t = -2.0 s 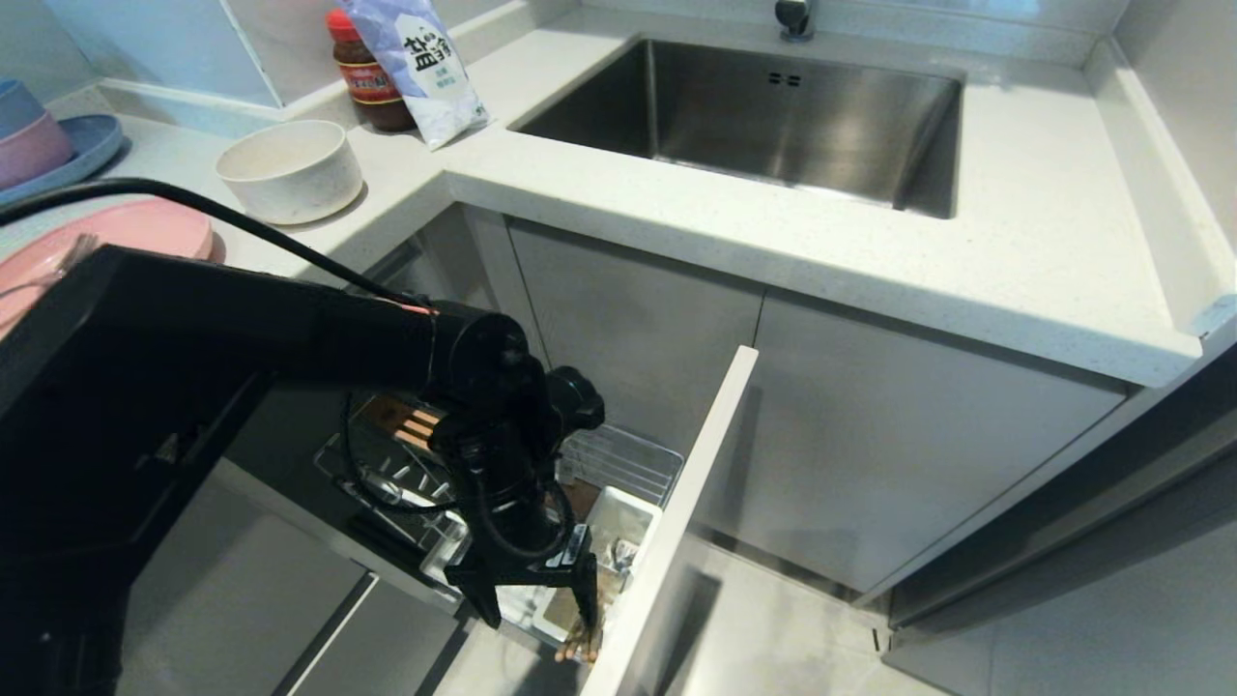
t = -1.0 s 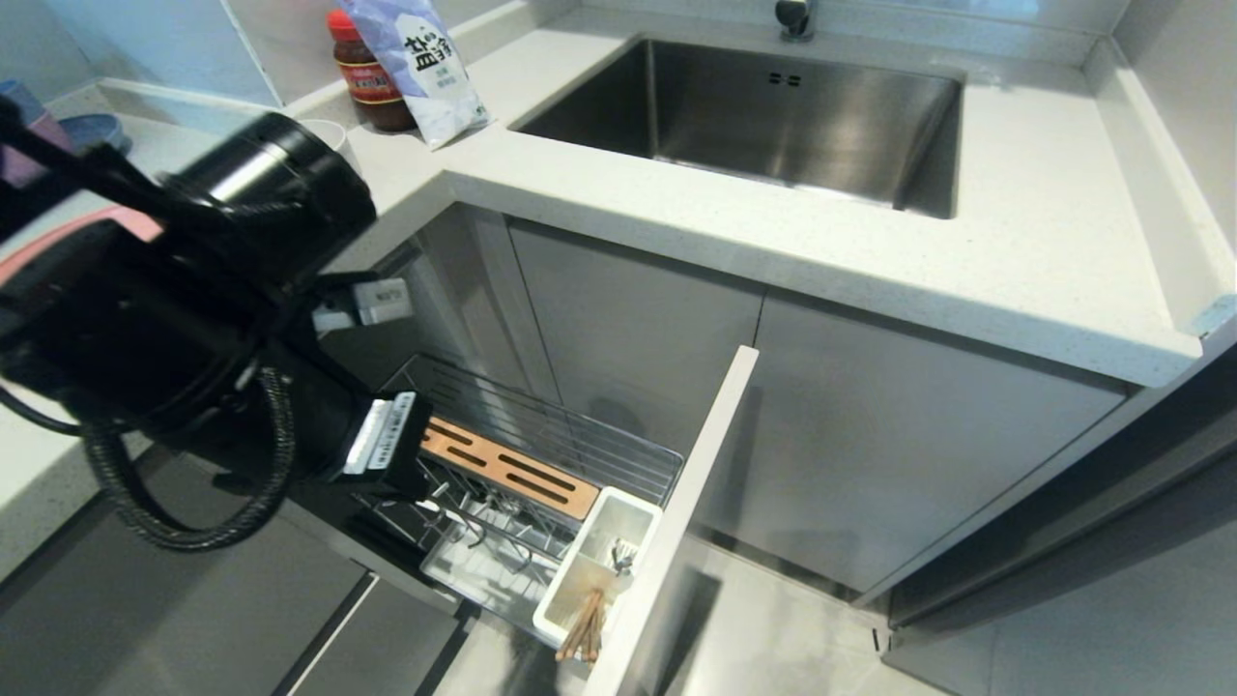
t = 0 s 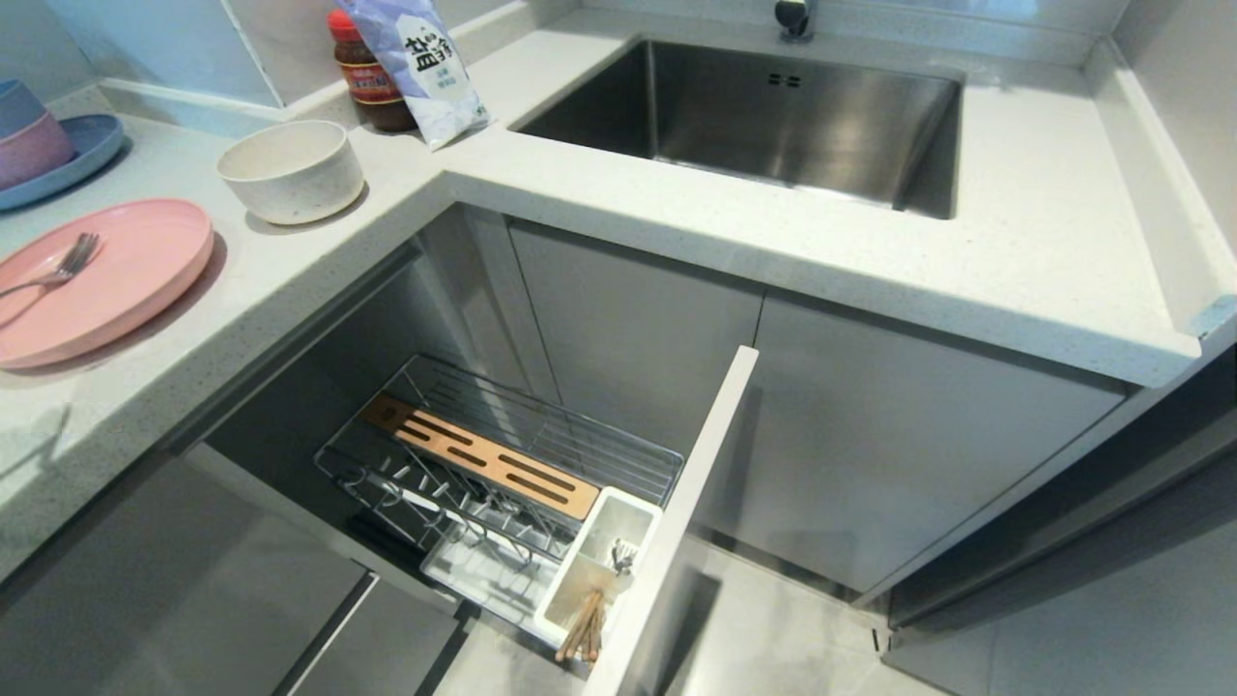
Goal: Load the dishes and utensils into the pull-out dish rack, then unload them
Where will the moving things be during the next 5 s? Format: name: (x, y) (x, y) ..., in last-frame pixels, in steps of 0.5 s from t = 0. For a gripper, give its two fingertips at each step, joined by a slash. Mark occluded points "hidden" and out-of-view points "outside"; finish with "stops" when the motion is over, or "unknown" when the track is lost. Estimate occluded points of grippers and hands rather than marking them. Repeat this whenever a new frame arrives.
robot's left gripper: outside outside outside outside outside outside outside/(8, 303) outside/(42, 304) outside/(43, 313) outside/(45, 316) outside/(58, 321)

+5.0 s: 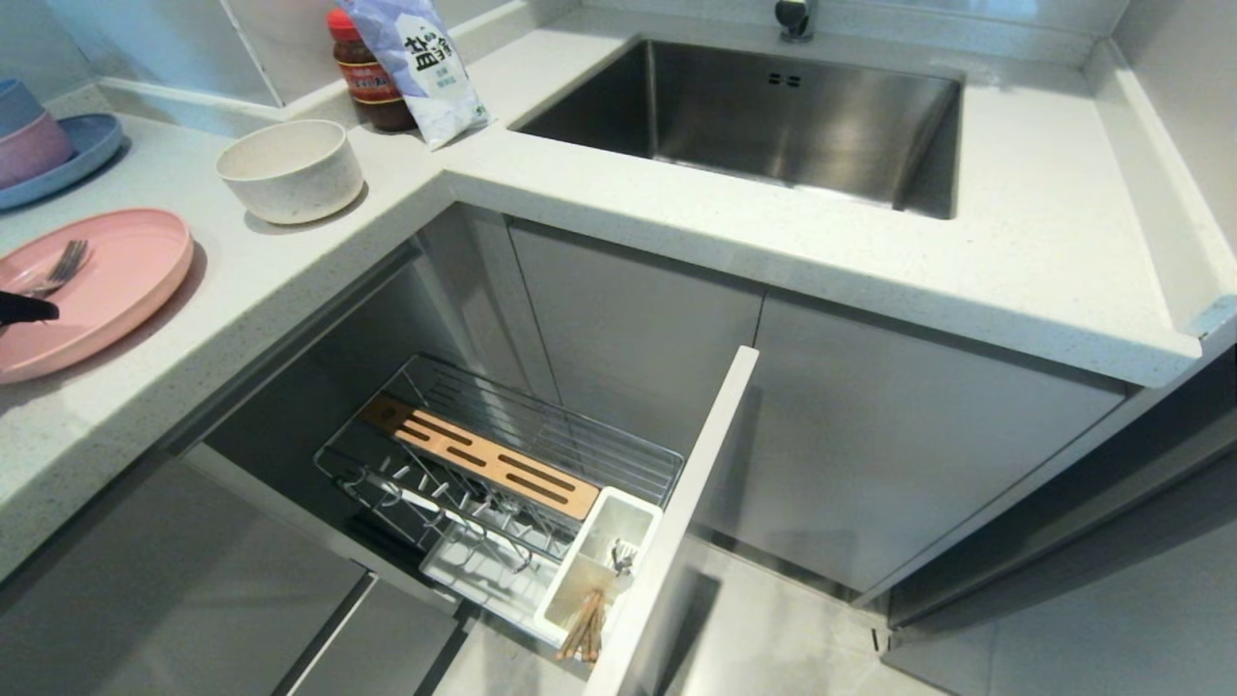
metal fork: (27, 290) (27, 291) (30, 294) (41, 299) (45, 286) (80, 212) (130, 173) (276, 345) (415, 480) (511, 527) (559, 551)
robot's left gripper: outside/(58, 321) outside/(65, 323) outside/(54, 332) (20, 338)/(24, 338) (26, 324)/(30, 323) (37, 233)/(41, 230) (164, 189)/(166, 185) (352, 350)/(356, 347) (456, 487)/(462, 486) (525, 538)/(530, 537) (562, 570)/(566, 570)

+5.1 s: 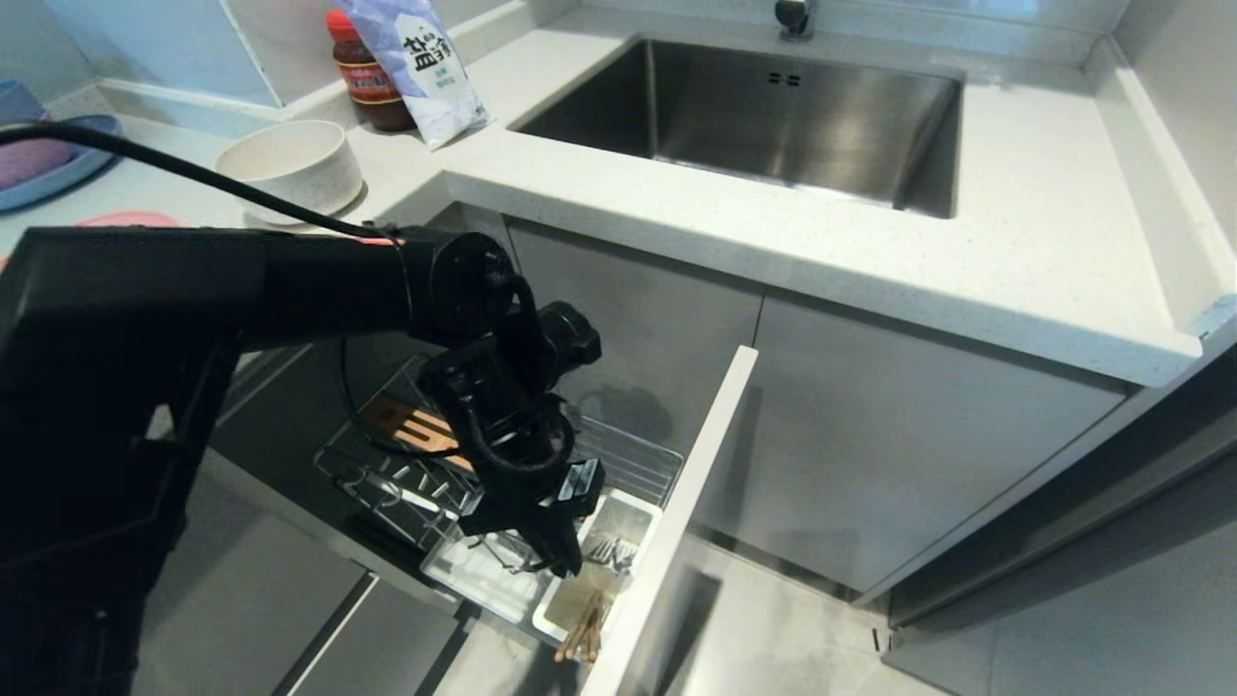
metal fork: (572, 557) (582, 555) (591, 553) (589, 549) (588, 547) (608, 553) (616, 555) stops
robot's left gripper: (572, 573)/(577, 572) (598, 573)/(603, 572) (611, 567)/(615, 566) (605, 561)/(609, 560) (601, 558)/(605, 557) (588, 563)/(617, 556) (561, 563)/(629, 547) (538, 541)/(624, 522) (519, 477)/(569, 463) (471, 389)/(473, 388) (245, 200)/(247, 199)

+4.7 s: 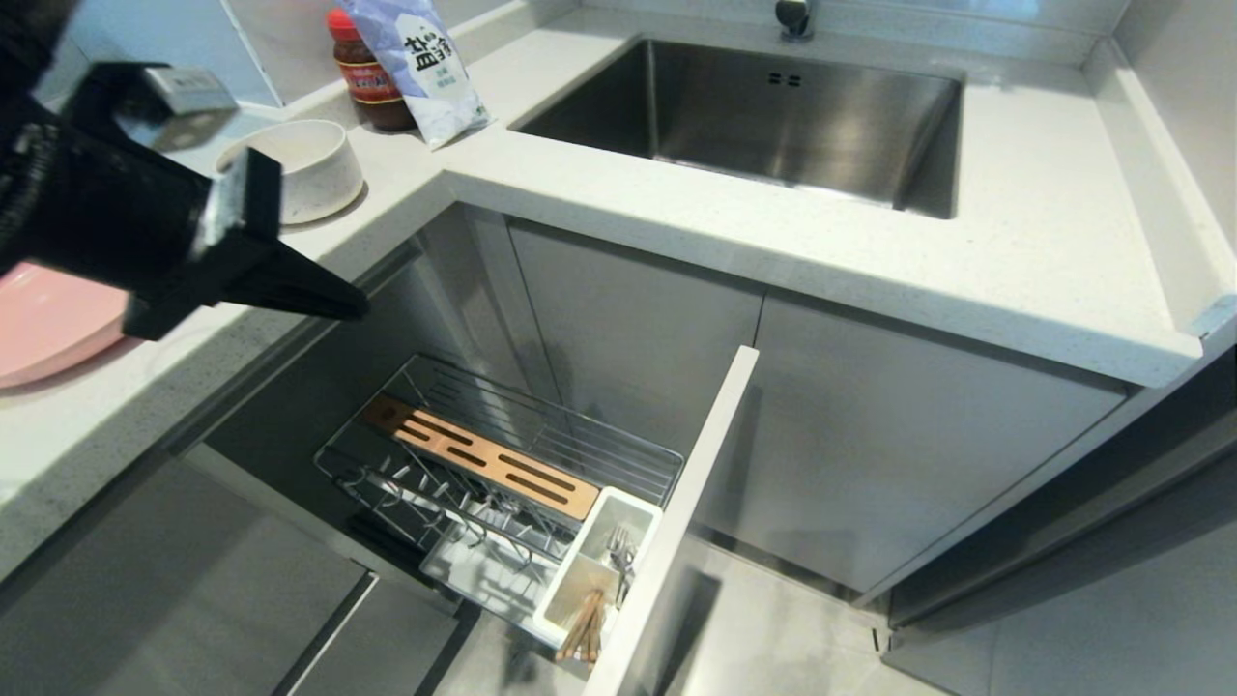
robot's left gripper: (369, 310)/(371, 309) (197, 127)/(199, 126) (236, 95)/(237, 94) (277, 132)/(279, 131) (267, 141)/(287, 134) (263, 157)/(333, 133) (276, 164)/(360, 135) (284, 173)/(374, 144) (289, 161)/(388, 162) (308, 175)/(404, 187) (327, 179)/(390, 189)

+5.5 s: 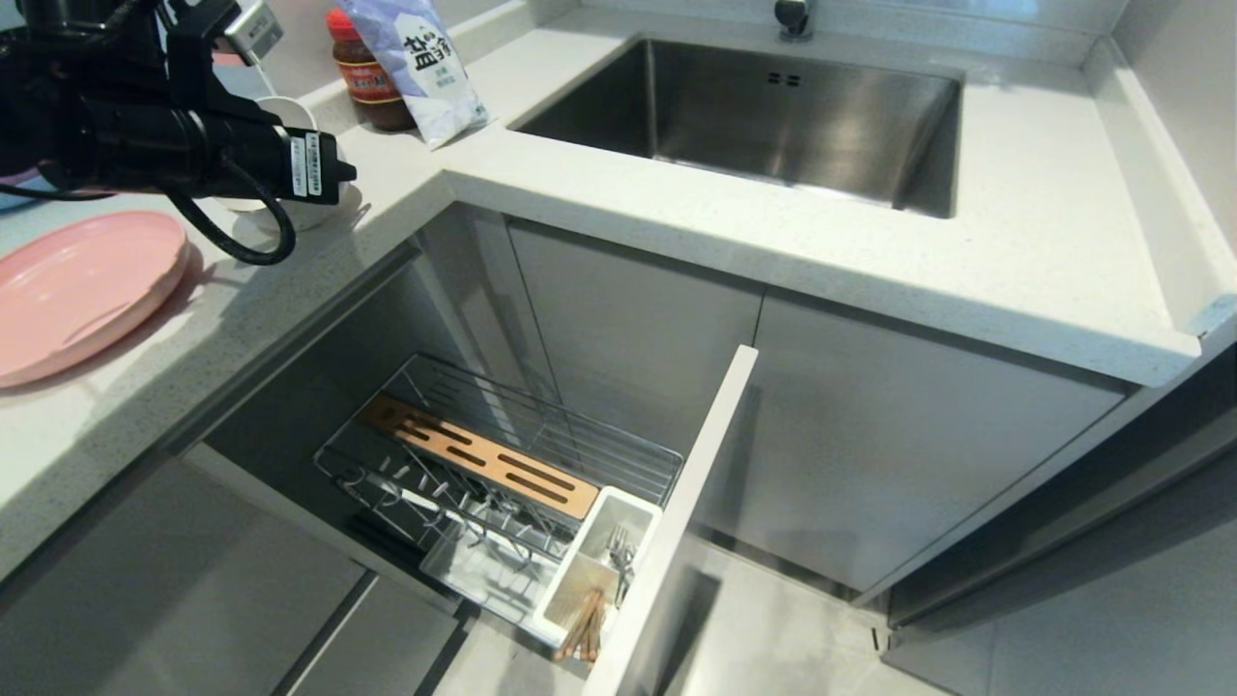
white speckled bowl: (276, 164) (263, 136) (255, 75) (387, 174) (481, 291) (522, 353) (537, 387) (543, 398) (542, 398) (545, 407) (550, 416)
robot's left gripper: (359, 177)/(364, 178) (351, 133)/(355, 134) outside (431, 75)/(434, 68) (504, 218)/(505, 213) (509, 286)/(509, 282) (525, 333)/(524, 329) (543, 356)/(543, 353) (535, 355)/(535, 352) (542, 366)/(542, 363) (548, 374)/(548, 372)

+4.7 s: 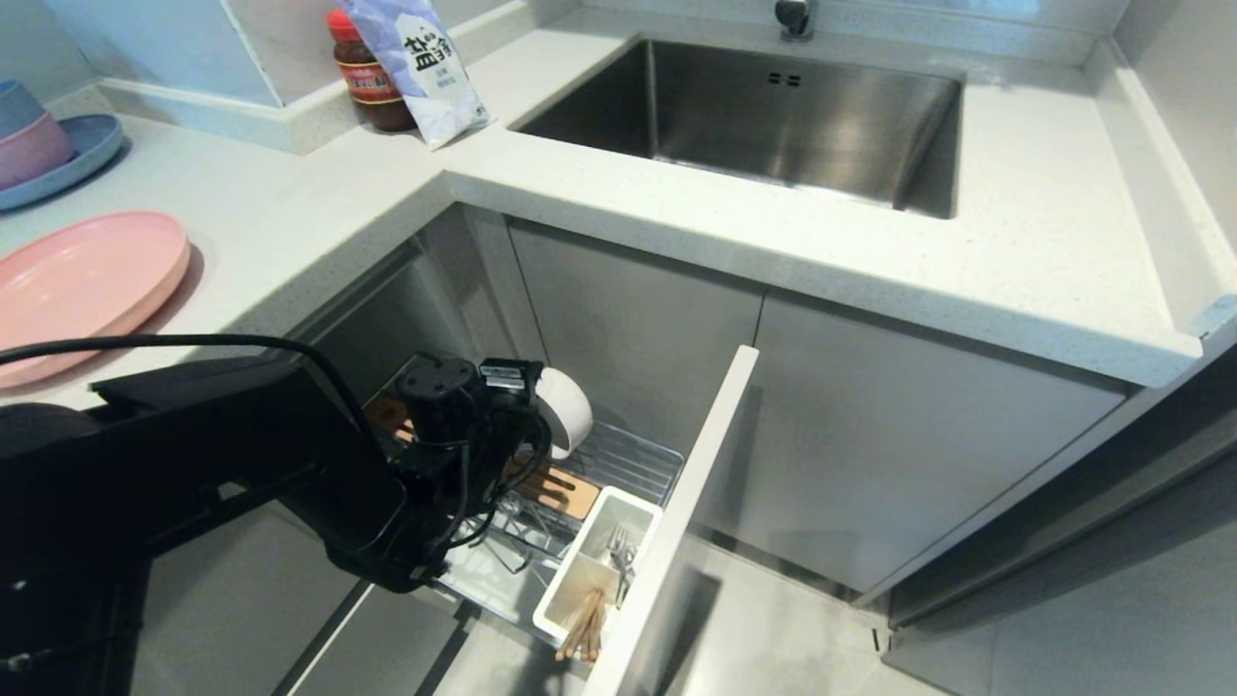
robot's left gripper: (546, 370)/(545, 367) (550, 378)/(550, 376) (553, 392)/(551, 365) (555, 416)/(555, 360) (549, 448)/(560, 374) (520, 423)/(528, 389) (466, 238)/(466, 236) (279, 70)/(281, 69) (91, 136)/(94, 135) (125, 201)/(139, 199) (116, 239)/(215, 218)

